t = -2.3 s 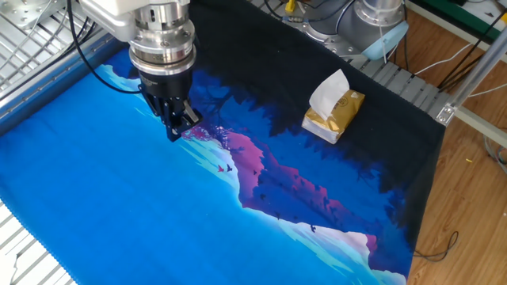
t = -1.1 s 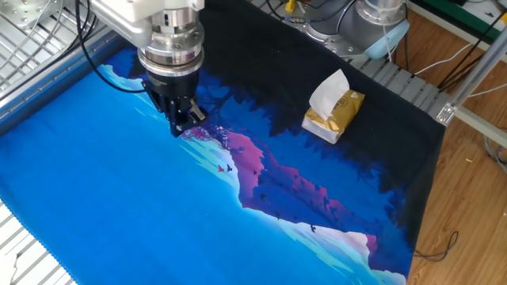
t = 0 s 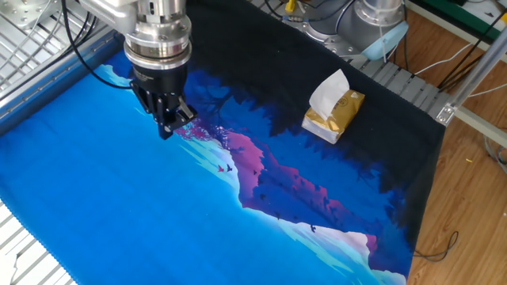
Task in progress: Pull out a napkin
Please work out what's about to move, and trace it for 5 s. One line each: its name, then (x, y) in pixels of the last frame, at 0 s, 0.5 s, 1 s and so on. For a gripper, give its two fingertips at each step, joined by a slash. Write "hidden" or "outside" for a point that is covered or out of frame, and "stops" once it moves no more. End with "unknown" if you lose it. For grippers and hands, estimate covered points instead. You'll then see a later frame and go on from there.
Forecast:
gripper: (167, 135)/(166, 134) (169, 137)/(168, 137) (168, 139)/(167, 139) (209, 142)/(208, 142) (262, 140)/(262, 140) (275, 144)/(275, 144) (273, 139)/(273, 139) (283, 116)/(282, 116) (301, 101)/(298, 100) (299, 93)/(297, 93) (295, 95)/(289, 92)

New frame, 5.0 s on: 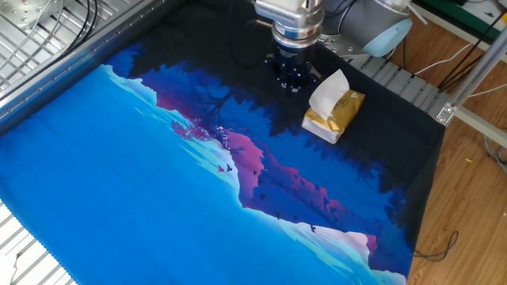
gold tissue pack: (334, 114) (334, 114) (334, 114) (334, 114) (334, 114) (334, 114) (333, 114) (330, 113) (324, 112) (321, 112) (319, 112)
gripper: (295, 94)/(290, 93) (318, 92)/(296, 85) (333, 89)/(314, 84) (333, 90)/(321, 87) (332, 90)/(329, 89) (330, 90)/(330, 89) (324, 90)/(323, 90) (314, 89)/(314, 89) (306, 86)/(305, 86) (306, 81)/(305, 81) (317, 75)/(316, 75)

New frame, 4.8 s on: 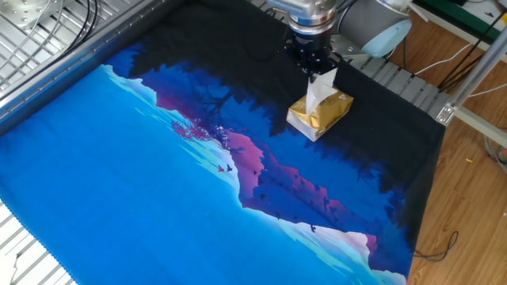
white paper napkin: (320, 90) (321, 89) (322, 87) (322, 86) (322, 85) (327, 81) (330, 75) (337, 65) (355, 52) (365, 54) (349, 68)
gripper: (314, 77)/(314, 77) (321, 70)/(321, 70) (324, 65)/(324, 65) (324, 64)/(323, 64) (323, 65)/(322, 64) (325, 62)/(324, 62) (330, 55)/(330, 54) (337, 43)/(337, 43) (354, 23)/(354, 22) (376, 24)/(376, 24) (336, 56)/(336, 56)

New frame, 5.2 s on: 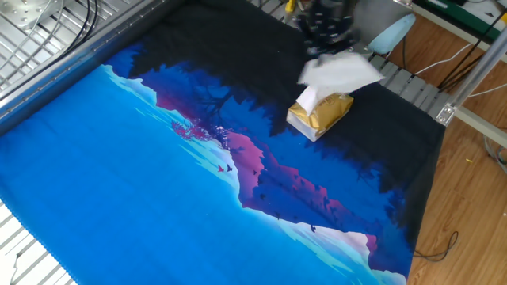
white paper napkin: (340, 74) (271, 89) (264, 99) (264, 106) (266, 115) (267, 123) stops
gripper: (316, 61)/(315, 61) (270, 53)/(270, 53) (273, 59)/(263, 53) (271, 64)/(253, 55) (283, 64)/(283, 64) (297, 66)/(296, 65) (301, 67)/(301, 66) (300, 66)/(300, 66) (288, 81)/(288, 80) (277, 87)/(276, 86) (271, 87)/(270, 87)

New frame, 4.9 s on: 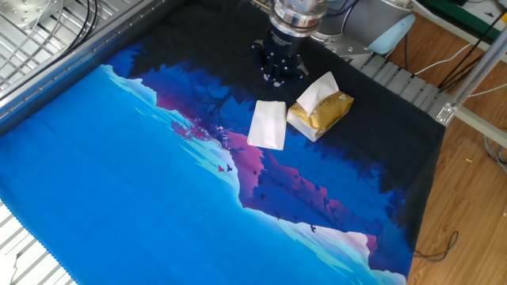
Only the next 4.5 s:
gripper: (272, 87)/(271, 87) (250, 90)/(250, 90) (241, 100)/(240, 100) (239, 105)/(239, 105) (233, 101)/(233, 101) (208, 102)/(207, 102) (216, 94)/(216, 94) stops

